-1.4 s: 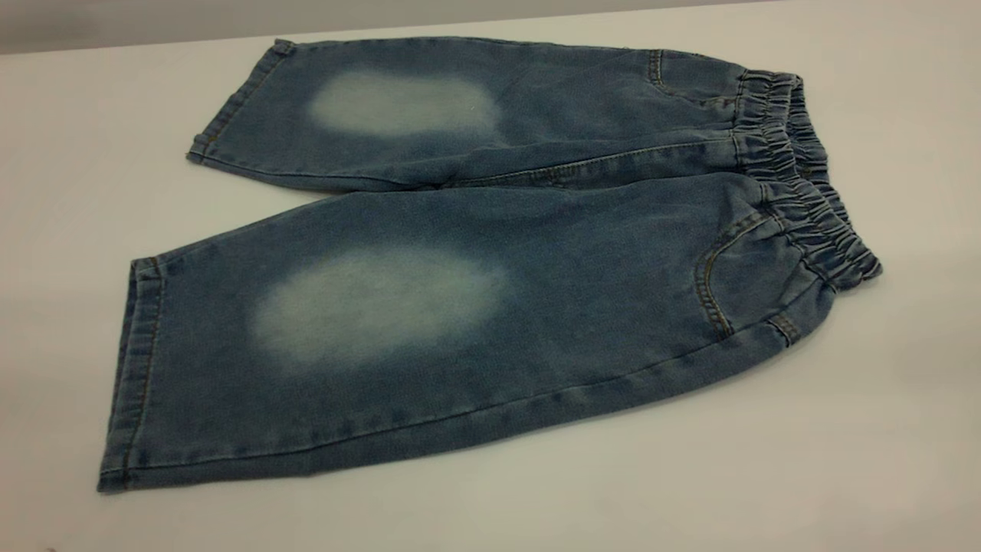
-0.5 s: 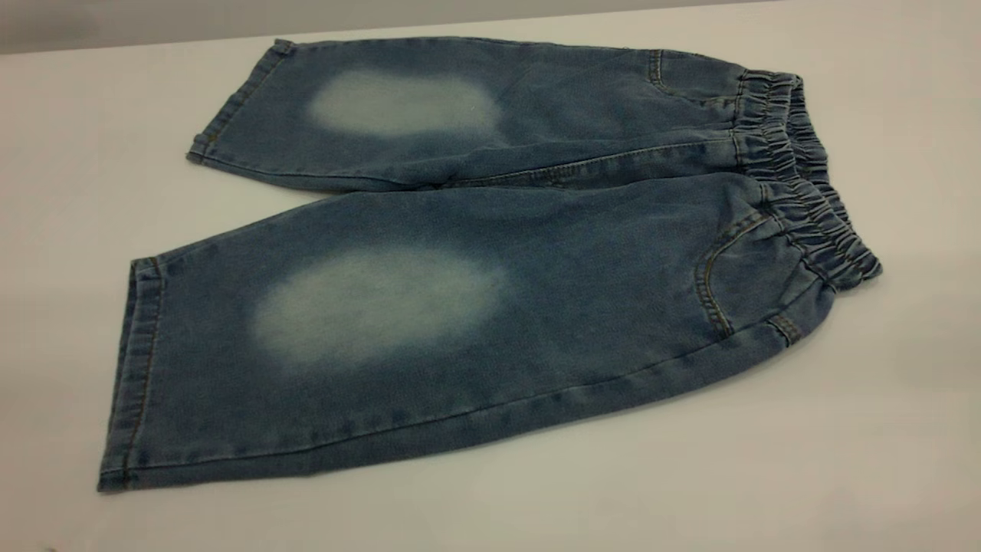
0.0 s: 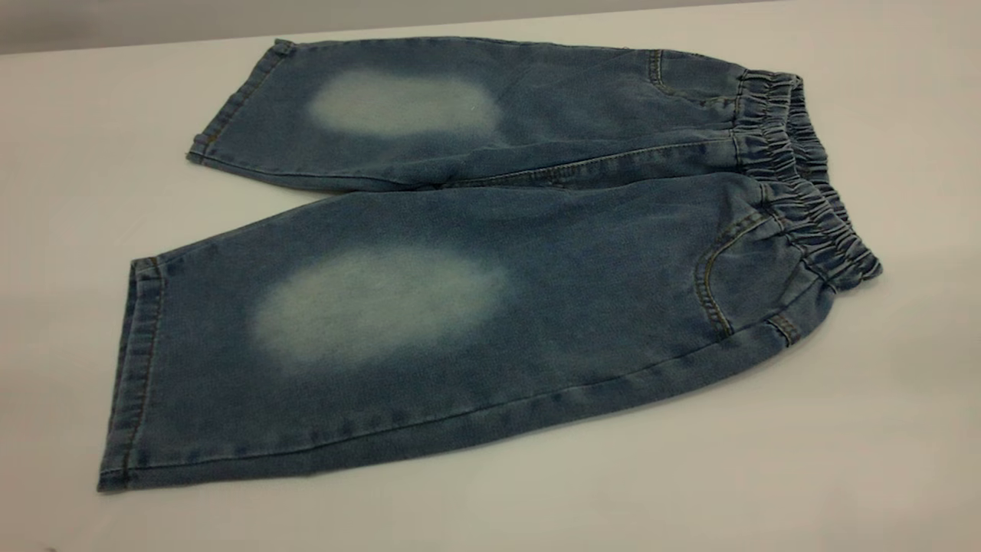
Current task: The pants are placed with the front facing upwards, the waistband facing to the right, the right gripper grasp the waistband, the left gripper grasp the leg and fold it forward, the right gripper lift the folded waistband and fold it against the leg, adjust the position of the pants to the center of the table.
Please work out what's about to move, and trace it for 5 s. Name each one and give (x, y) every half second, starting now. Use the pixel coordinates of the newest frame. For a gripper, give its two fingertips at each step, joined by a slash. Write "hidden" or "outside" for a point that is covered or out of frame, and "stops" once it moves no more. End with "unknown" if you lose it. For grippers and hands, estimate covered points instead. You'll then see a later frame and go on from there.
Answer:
left gripper: outside outside outside outside outside outside (51, 100)/(41, 110) (126, 153)/(117, 162) (205, 215)/(196, 221) (220, 199)/(211, 205) (227, 192)/(218, 198)
right gripper: outside outside outside outside outside outside (973, 64)/(979, 89) (916, 147)/(976, 159) (845, 193)/(928, 202) (772, 204)/(846, 232) (842, 189)/(905, 226)

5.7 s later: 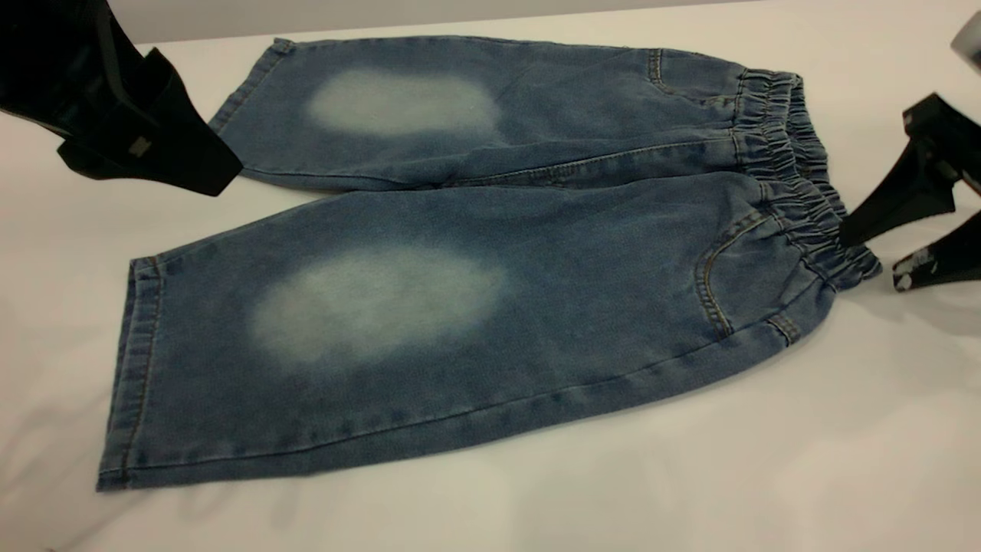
left gripper: (230, 181)/(221, 187) (230, 181)/(221, 187) (234, 199)/(225, 205) (241, 244)/(231, 250) (242, 290)/(230, 294) (232, 342)/(219, 344) (178, 416)/(166, 418) (125, 491)/(113, 491) (135, 492)/(123, 494) (148, 490)/(136, 494) (161, 488)/(149, 494)
right gripper: (843, 235)/(897, 278) (830, 240)/(879, 283) (816, 226)/(862, 272) (812, 224)/(853, 264) (816, 224)/(846, 252) (818, 223)/(841, 241) (817, 220)/(839, 237) (816, 216)/(837, 232) (814, 213)/(835, 229) stops

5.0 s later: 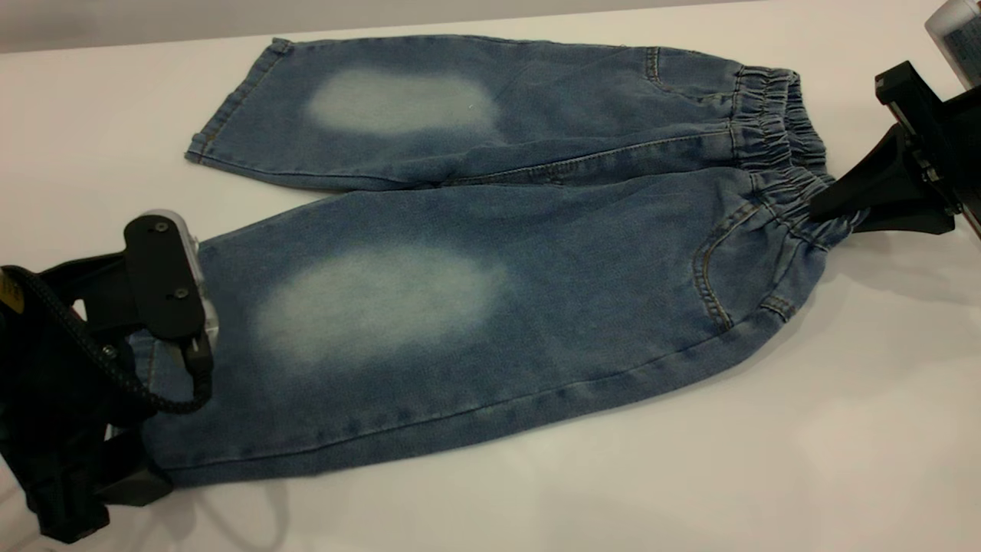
blue denim pants: (472, 245) (472, 245) (472, 245) (469, 250) (478, 267) (495, 291) (489, 253) (473, 166) (498, 135) (526, 141) (549, 151)
left gripper: (162, 488)/(150, 494) (168, 487)/(157, 493) (169, 471)/(160, 478) (156, 404)/(151, 410) (119, 323)/(115, 333) (65, 254)/(64, 270) (34, 238)/(38, 256) outside (166, 12)/(159, 20) (220, 33)/(213, 41) (269, 56)/(260, 65)
right gripper: (811, 207)/(832, 224) (808, 205)/(830, 222) (805, 204)/(827, 221) (801, 223)/(823, 239) (812, 271)/(835, 288) (836, 321)/(860, 341) (845, 273)/(869, 295) (842, 174)/(869, 198) (858, 98)/(881, 121) (872, 112)/(894, 134) (882, 125)/(904, 147)

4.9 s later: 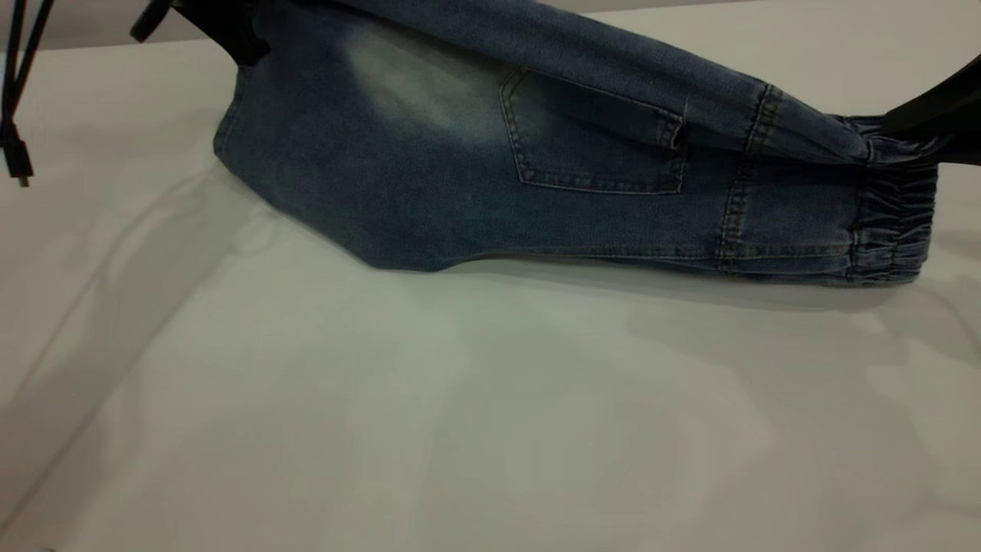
blue denim pants: (546, 150) (563, 155) (570, 158) (589, 177) (592, 195) stops
left gripper: (262, 52)/(253, 61) (306, 76)/(296, 85) (322, 83)/(310, 92) (323, 73)/(310, 85) (326, 71)/(312, 83) (306, 98)/(295, 111) outside outside outside outside outside
right gripper: (881, 124)/(903, 146) (887, 130)/(909, 152) (888, 130)/(909, 152) (879, 120)/(910, 164) (867, 84)/(922, 165) (876, 221)/(949, 308) (852, 254)/(918, 338) (826, 282)/(883, 362) (831, 281)/(886, 359) (866, 251)/(928, 323) (875, 263)/(916, 310)

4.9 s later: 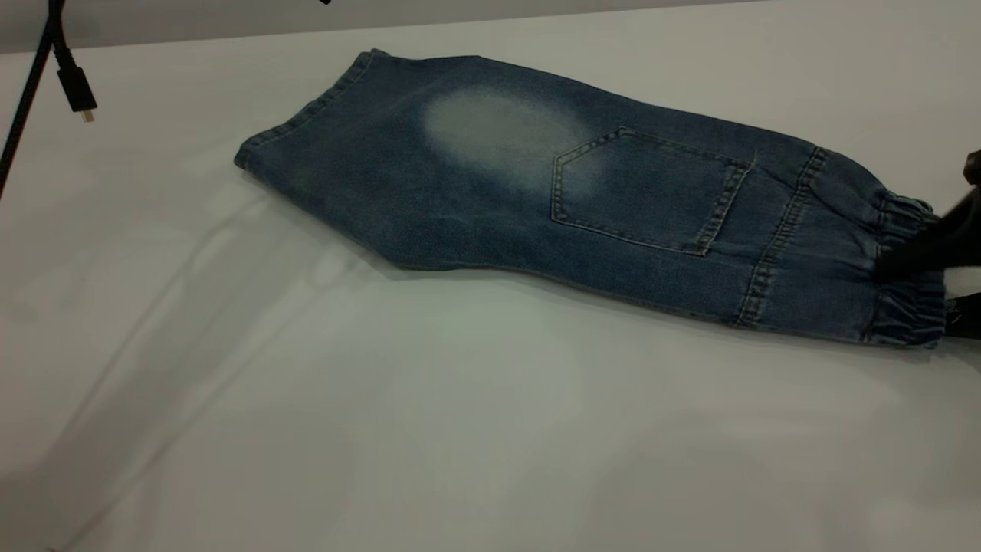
blue denim pants: (595, 198) (577, 189) (566, 181) (562, 177) (558, 175) (553, 165) (561, 160) (568, 155) (596, 165) stops
left gripper: outside (415, 48)/(405, 57) (430, 123)/(419, 134) (440, 178)/(429, 190) (444, 182)/(433, 194) (462, 192)/(451, 204) (505, 215)/(493, 227) (549, 238)/(536, 249) (586, 256)/(572, 266) (587, 250)/(574, 261) (539, 180)/(527, 193)
right gripper: (877, 265)/(921, 317) (864, 249)/(891, 274) (852, 202)/(876, 224) (846, 174)/(871, 198) (844, 155)/(869, 179) (832, 107)/(858, 129) outside outside outside outside outside

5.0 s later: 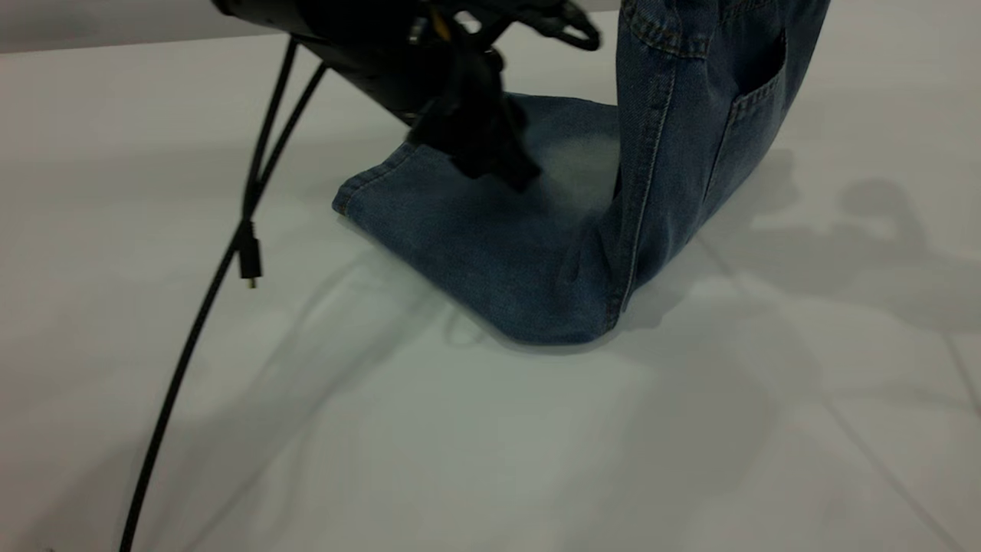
blue denim pants: (596, 170) (577, 166) (578, 166) (598, 176) (599, 178) (598, 180) (588, 186) (559, 190) (542, 197) (532, 205) (527, 212)
left gripper: (535, 173)/(523, 187) (475, 187)/(464, 199) (482, 196)/(469, 208) (509, 209)/(497, 222) (512, 185)/(500, 198) (513, 106)/(501, 121) outside outside outside outside outside
right gripper: outside outside outside outside outside outside outside outside (435, 18)/(455, 37) (427, 14)/(458, 37) (417, 9)/(461, 37)

